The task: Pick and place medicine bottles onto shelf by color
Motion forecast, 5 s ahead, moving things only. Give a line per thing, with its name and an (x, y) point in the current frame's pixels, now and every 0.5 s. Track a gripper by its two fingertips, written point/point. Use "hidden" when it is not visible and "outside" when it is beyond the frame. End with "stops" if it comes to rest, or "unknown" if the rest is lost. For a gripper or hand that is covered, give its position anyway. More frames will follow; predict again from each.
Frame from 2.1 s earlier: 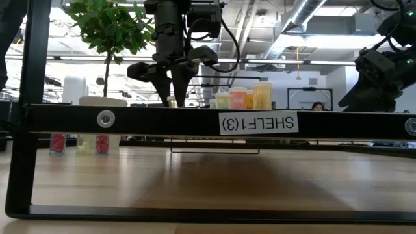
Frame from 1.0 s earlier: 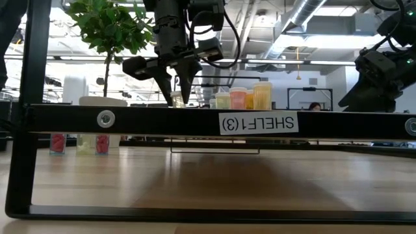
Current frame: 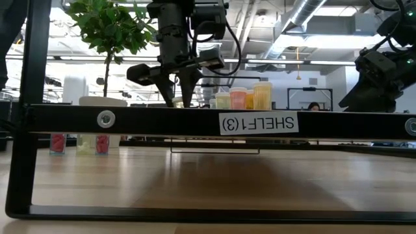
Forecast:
blue bottle with red pills: (102, 138) (102, 138) (102, 138) (102, 138) (102, 138) (102, 138) (102, 138) (102, 138) (103, 138) (112, 126) (137, 92)
robot's left gripper: (173, 112)/(184, 111) (173, 111)/(188, 109) (180, 110)/(197, 106) (168, 72)/(183, 67) (113, 76)/(111, 75) (109, 92)/(99, 90) (110, 107)/(91, 105) (115, 122)/(98, 120) (111, 130)/(102, 128) (114, 123)/(109, 122) (141, 77)/(139, 73)

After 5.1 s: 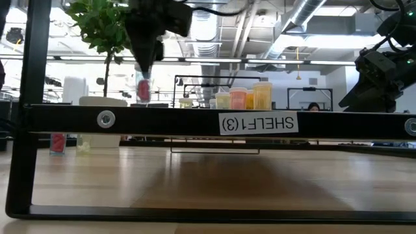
blue bottle with red pills: (143, 84) (186, 94) (190, 101) (195, 109) stops
pale yellow pill bottle: (84, 138) (84, 138) (84, 138) (84, 138) (84, 138) (84, 138) (84, 138) (84, 138) (86, 137) (92, 133) (97, 130)
robot's left gripper: (145, 77)/(143, 72) (185, 90)/(186, 86) (193, 103)/(196, 101) (194, 103)/(197, 100) (195, 95)/(200, 89) (149, 63)/(148, 57) (98, 94)/(98, 90) (83, 110)/(82, 108) (85, 123)/(84, 122) (87, 130)/(86, 130) (90, 127)/(90, 126)

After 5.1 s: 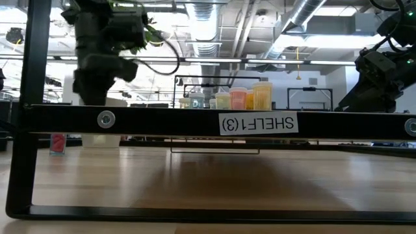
pale yellow pill bottle: (98, 129) (150, 83) (182, 85) (205, 95) (206, 97) (206, 99) (207, 98) (207, 97) (207, 97) (205, 100) (205, 104)
robot's left gripper: (98, 121)/(99, 120) (145, 80)/(150, 76) (177, 77)/(184, 73) (197, 92)/(207, 88) (199, 93)/(209, 88) (196, 95)/(205, 91) (198, 94)/(207, 90) (198, 94)/(207, 91) (200, 94)/(209, 90) (196, 95)/(205, 92) (197, 102)/(206, 100)

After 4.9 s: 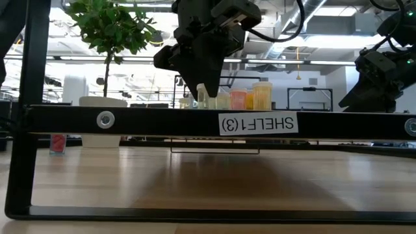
robot's left gripper: (197, 102)/(206, 99) (193, 93)/(207, 89) (176, 54)/(188, 49) (112, 49)/(120, 47) (65, 93)/(75, 92) (51, 112)/(57, 114) (67, 117)/(71, 118) (67, 117)/(72, 118) (64, 121)/(70, 122) (63, 128)/(69, 129) (64, 128)/(67, 129)

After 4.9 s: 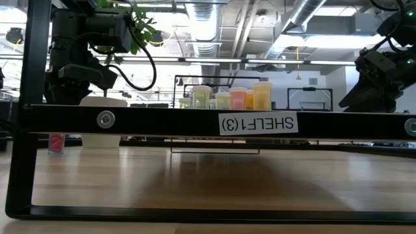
blue bottle with red pills: (57, 138) (74, 123) (95, 106) (128, 90) (158, 90) (178, 91) (175, 95) (166, 99) stops
robot's left gripper: (64, 128)/(67, 129) (80, 119)/(83, 119) (99, 107)/(104, 105) (133, 86)/(138, 83) (162, 88)/(168, 84) (182, 94)/(190, 88) (177, 98)/(184, 93) (169, 104)/(178, 101) (184, 73)/(195, 67) (137, 22)/(140, 13) outside

